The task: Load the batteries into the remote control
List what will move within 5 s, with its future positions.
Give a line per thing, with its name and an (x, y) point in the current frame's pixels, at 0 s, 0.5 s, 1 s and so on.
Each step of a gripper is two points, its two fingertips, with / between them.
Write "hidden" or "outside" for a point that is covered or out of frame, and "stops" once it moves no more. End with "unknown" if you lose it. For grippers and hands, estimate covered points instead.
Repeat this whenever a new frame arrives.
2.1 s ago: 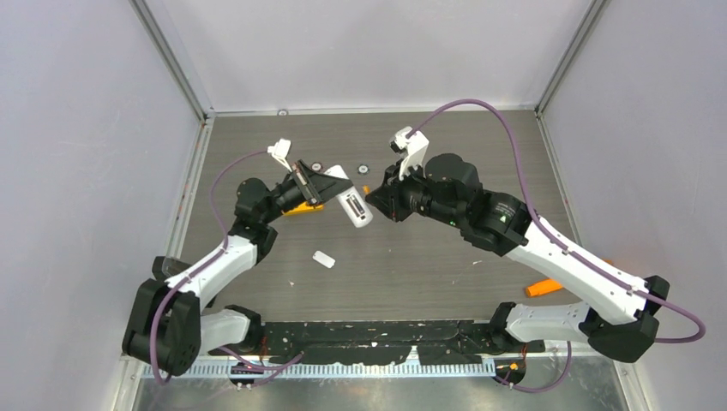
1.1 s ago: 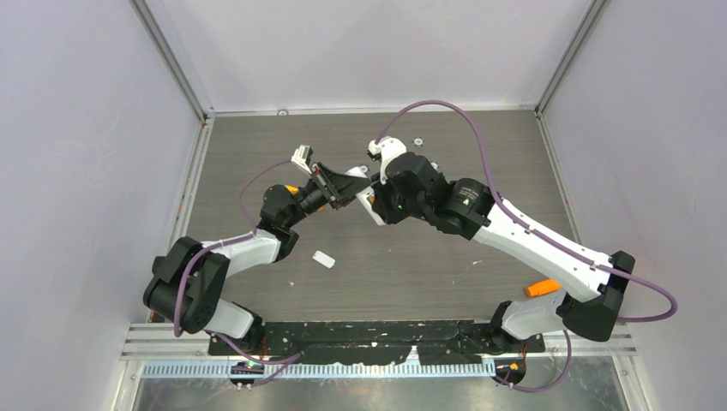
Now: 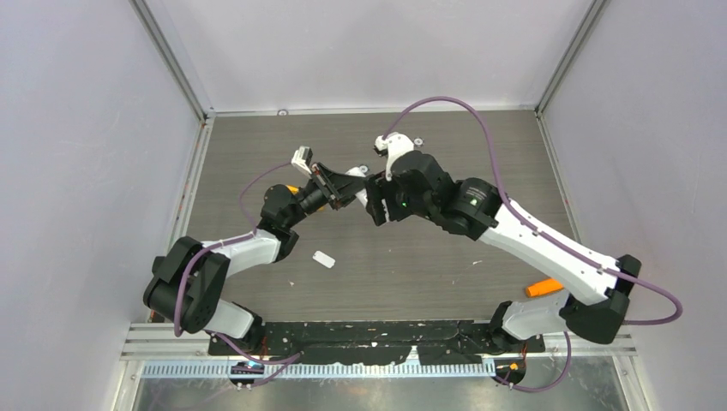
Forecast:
white remote control: (368, 195) (365, 190) (362, 185) (363, 185) (363, 185) (363, 185) (366, 188) (366, 187) (365, 185) (363, 182) (362, 178)
orange battery: hidden (371, 196) (368, 188) (369, 188) (368, 187) (369, 187) (372, 192) (372, 192) (370, 189) (369, 187) (368, 182)
robot's left gripper: (370, 182)/(370, 179) (362, 178)/(360, 173) (362, 172)/(359, 167) (362, 172)/(359, 167) (362, 172)/(359, 167) (362, 172)/(359, 167) (365, 176)/(363, 171) (366, 172)/(364, 168) (365, 170)/(363, 166) (363, 168)/(360, 164) (362, 163)/(359, 159)
robot's right gripper: (369, 207)/(393, 195) (384, 195)/(414, 188) (377, 191)/(407, 188) (374, 188)/(394, 188) (372, 188)/(387, 188) (369, 188)/(386, 189) (370, 190)/(396, 191) (374, 192)/(389, 193) (371, 192)/(381, 192) (369, 188)/(379, 189) (368, 181)/(376, 183)

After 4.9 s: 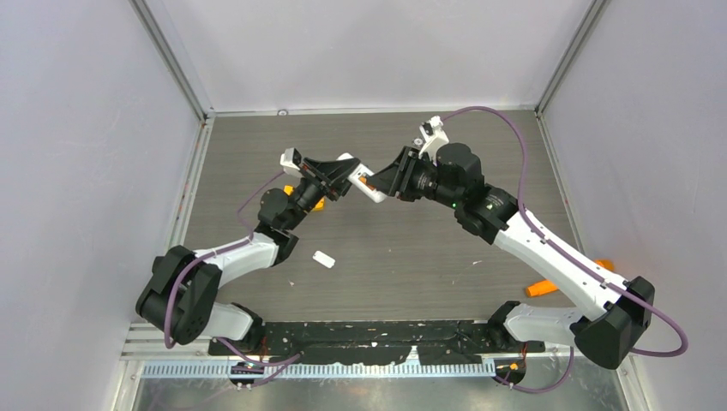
white remote control: (362, 178) (362, 182) (355, 189) (338, 198) (329, 207) (329, 207) (340, 217) (365, 244) (368, 252) stops
orange battery: (368, 182) (368, 187) (360, 199) (344, 210) (335, 217) hidden hidden hidden hidden hidden hidden
robot's left gripper: (362, 163)/(360, 159) (366, 167)/(364, 163) (354, 172)/(353, 170) (338, 184)/(338, 184) (329, 192)/(331, 190) (326, 192)/(328, 190) (312, 202)/(326, 189) (281, 227)/(299, 206) (284, 231)/(302, 211) stops
robot's right gripper: (368, 181)/(376, 183) (366, 183)/(384, 186) (377, 184)/(399, 185) (375, 194)/(397, 184) (325, 223)/(345, 196) (327, 226)/(339, 210) (340, 227)/(352, 210) (373, 253)/(378, 235) (378, 263)/(380, 245) (378, 264)/(381, 244) (372, 263)/(377, 238)

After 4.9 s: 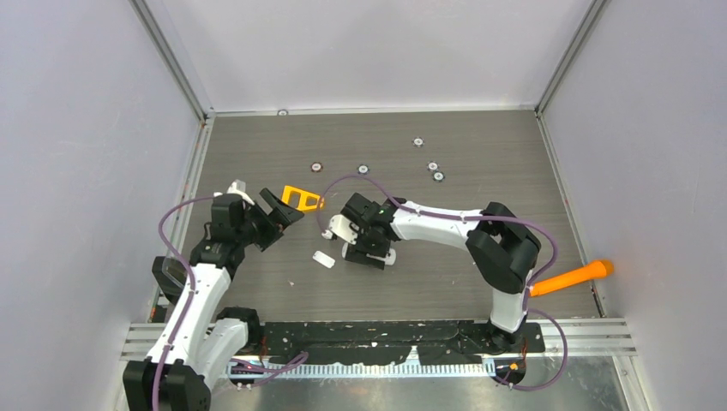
white battery cover: (324, 259) (324, 259) (324, 259) (323, 259) (322, 258) (324, 246) (329, 224) (337, 196) (336, 182) (335, 169) (337, 166)
robot's left gripper: (282, 232)/(301, 213) (262, 227)/(284, 208) (238, 231)/(264, 211) (228, 241)/(256, 221) (227, 244)/(256, 225) (227, 245)/(256, 227) (243, 249)/(270, 232) (280, 221)/(301, 215) (320, 193)/(340, 198) (332, 170)/(350, 176) (338, 169)/(346, 171)
robot's right gripper: (375, 265)/(379, 240) (337, 216)/(353, 205) (311, 235)/(326, 234) (308, 251)/(317, 252) (310, 251)/(316, 253) (313, 252)/(315, 252) (315, 238)/(316, 238) (331, 186)/(332, 187) (328, 164)/(328, 165) (329, 157)/(330, 158) (332, 153)/(332, 154)

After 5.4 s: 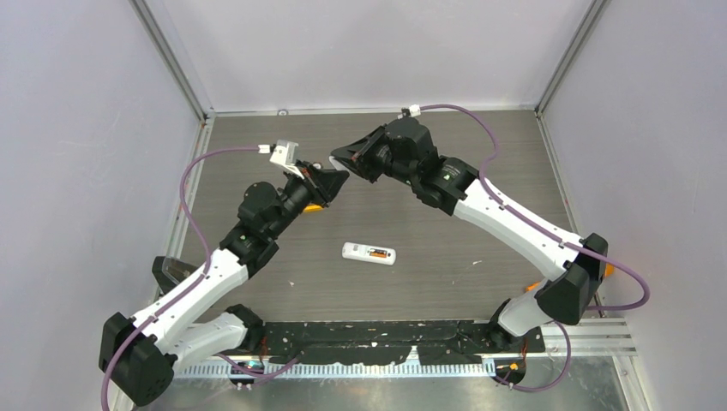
white battery cover: (338, 165) (348, 167) (367, 171) (358, 174) (346, 177) (359, 179) (375, 188) (375, 226) (378, 255) stops
robot's left gripper: (344, 170)/(347, 171) (336, 173)/(337, 173) (329, 170)/(330, 171) (336, 169)/(337, 170) (341, 172)/(342, 173) (328, 163)/(356, 189) (312, 191)/(344, 209) (326, 234)/(347, 232) (333, 238)/(350, 234) (327, 245)/(346, 240) (327, 251)/(346, 245)
robot's right gripper: (334, 154)/(334, 155) (339, 153)/(349, 164) (351, 157)/(363, 169) (341, 162)/(354, 176) (343, 170)/(348, 176) (345, 172)/(347, 175) (376, 188)/(379, 189) (384, 237)/(385, 237) (388, 259)/(387, 258) (379, 249)/(379, 249) (382, 254)/(384, 254)

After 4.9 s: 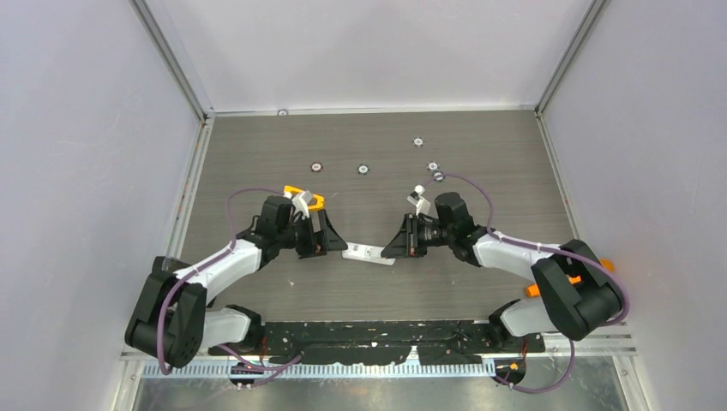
robot's left gripper: (327, 251)/(346, 245) (326, 252)/(345, 245) (326, 252)/(345, 246) (326, 253)/(345, 246) (326, 253)/(345, 246) (326, 253)/(345, 247) (326, 253)/(344, 247) (325, 253)/(344, 247) (325, 254)/(344, 248) (319, 249)/(339, 244) (303, 247)/(326, 240)
robot's right gripper: (382, 254)/(384, 254) (377, 250)/(379, 250) (377, 252)/(379, 253) (380, 256)/(382, 257) (382, 255)/(388, 257) (387, 258)/(390, 259) (387, 257)/(388, 257) (390, 262)/(391, 262) (393, 270)/(393, 270) (375, 265)/(392, 257) (380, 282)/(394, 268)

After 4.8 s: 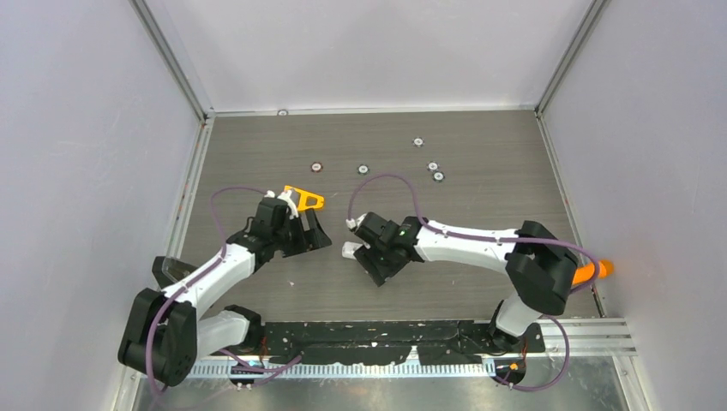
robot's left gripper: (307, 247)/(329, 241) (302, 247)/(325, 240) (302, 246)/(324, 239) (303, 244)/(325, 235) (294, 237)/(314, 225) stops
robot's right gripper: (377, 280)/(393, 266) (381, 282)/(390, 272) (383, 281)/(389, 274) (387, 262)/(391, 253) stops

